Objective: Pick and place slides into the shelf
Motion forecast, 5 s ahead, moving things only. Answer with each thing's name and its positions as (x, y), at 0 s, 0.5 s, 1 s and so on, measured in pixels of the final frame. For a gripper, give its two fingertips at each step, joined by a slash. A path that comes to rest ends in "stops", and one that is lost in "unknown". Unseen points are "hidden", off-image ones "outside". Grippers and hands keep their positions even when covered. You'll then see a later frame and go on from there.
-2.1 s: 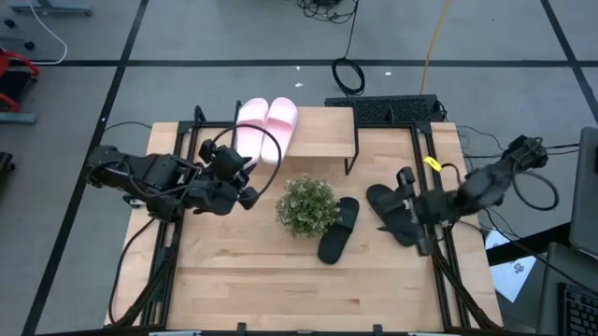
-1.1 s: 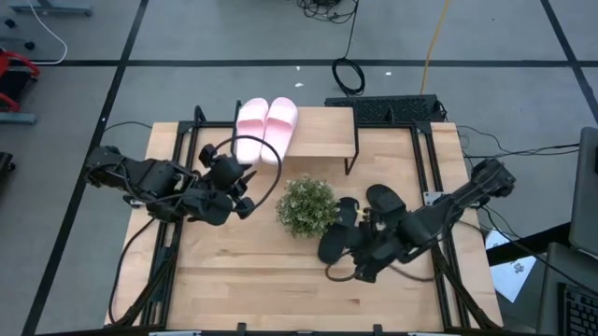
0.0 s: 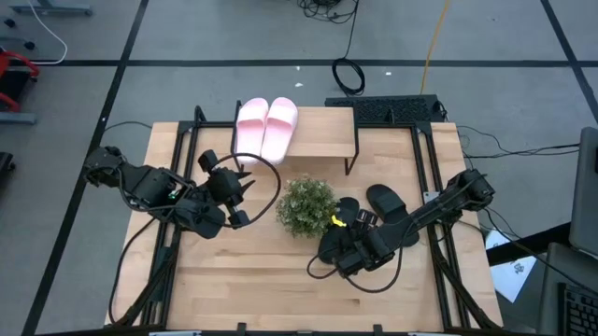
black slide: (338, 230) (338, 230) (339, 230) (339, 230) (339, 230) (340, 230) (353, 239) (359, 233) (342, 194) (324, 154) (313, 129)
robot's left gripper: (251, 174)/(254, 180) (251, 173)/(254, 180) (251, 173)/(254, 180) (251, 174)/(254, 180) (251, 174)/(255, 180) (251, 174)/(255, 180) (251, 174)/(255, 180) (250, 169)/(254, 175) (249, 165)/(253, 172) (239, 157)/(243, 163) (227, 147)/(231, 153)
robot's right gripper: (347, 243)/(351, 231) (348, 234)/(353, 222) (345, 233)/(350, 222) (346, 230)/(352, 220) (348, 226)/(353, 217) (345, 222)/(346, 220) (361, 225)/(361, 225) (377, 225)/(377, 225) (353, 158)/(353, 158) (326, 114)/(326, 114) (329, 110)/(329, 110)

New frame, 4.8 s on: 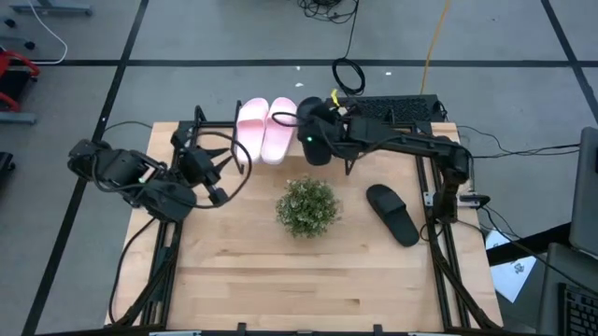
black slide: (314, 131) (312, 128) (310, 127) (306, 128) stops
robot's right gripper: (325, 112)/(325, 112) (326, 108)/(326, 108) (321, 111)/(321, 111) (316, 111)/(316, 111) (310, 118)/(311, 117) (308, 123)/(312, 120) (307, 124)/(315, 118) (308, 119)/(317, 112) (360, 182)/(362, 172) (394, 218)/(394, 210) (399, 216)/(398, 208)

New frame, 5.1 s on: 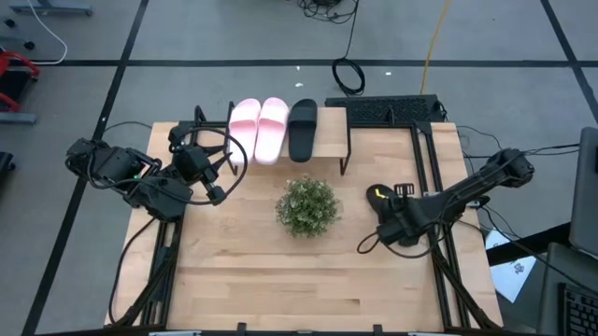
black slide: (392, 215) (392, 215) (392, 215) (392, 215) (391, 214) (387, 211) (386, 210) (381, 202) (355, 154) (335, 133) (328, 120)
robot's right gripper: (399, 214)/(399, 207) (395, 215)/(394, 207) (395, 213)/(394, 206) (394, 211)/(394, 204) (392, 213)/(391, 205) (386, 205)/(387, 199) (384, 202)/(384, 202) (393, 187)/(393, 186) (366, 140)/(366, 140) (343, 116)/(343, 116) (336, 105)/(336, 105)

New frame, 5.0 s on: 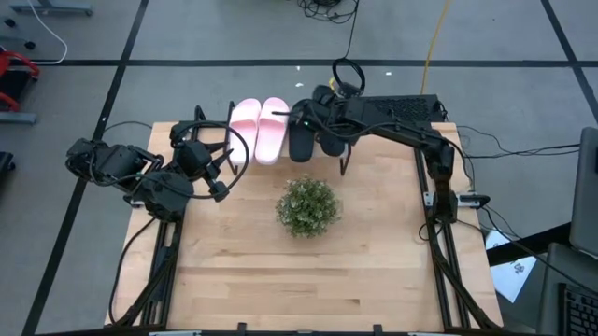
robot's left gripper: (229, 143)/(233, 149) (229, 143)/(233, 149) (229, 143)/(233, 149) (229, 143)/(233, 149) (229, 143)/(233, 149) (231, 142)/(236, 148) (232, 143)/(237, 149) (232, 143)/(237, 149) (232, 143)/(236, 149) (215, 148)/(217, 155) (194, 196)/(192, 203)
robot's right gripper: (336, 105)/(336, 105) (338, 107)/(338, 107) (339, 116)/(339, 116) (338, 112)/(338, 112) (340, 113)/(340, 113) (339, 118)/(339, 118) (333, 121)/(334, 119) (331, 124)/(333, 118) (330, 126)/(333, 117) (334, 129)/(338, 119) (372, 170)/(375, 158)

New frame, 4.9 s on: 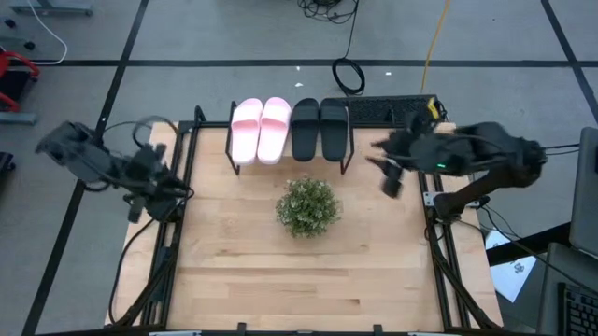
robot's left gripper: (191, 187)/(190, 193) (197, 235)/(192, 240) (209, 246)/(205, 251) (209, 229)/(206, 234) (219, 223)/(217, 229) (227, 221)/(225, 226) (231, 212)/(229, 218) stops
robot's right gripper: (366, 156)/(370, 144) (370, 214)/(368, 203) (371, 212)/(368, 203) (387, 202)/(384, 193) (378, 207)/(377, 199) (378, 206)/(376, 197) (374, 202)/(373, 194) stops

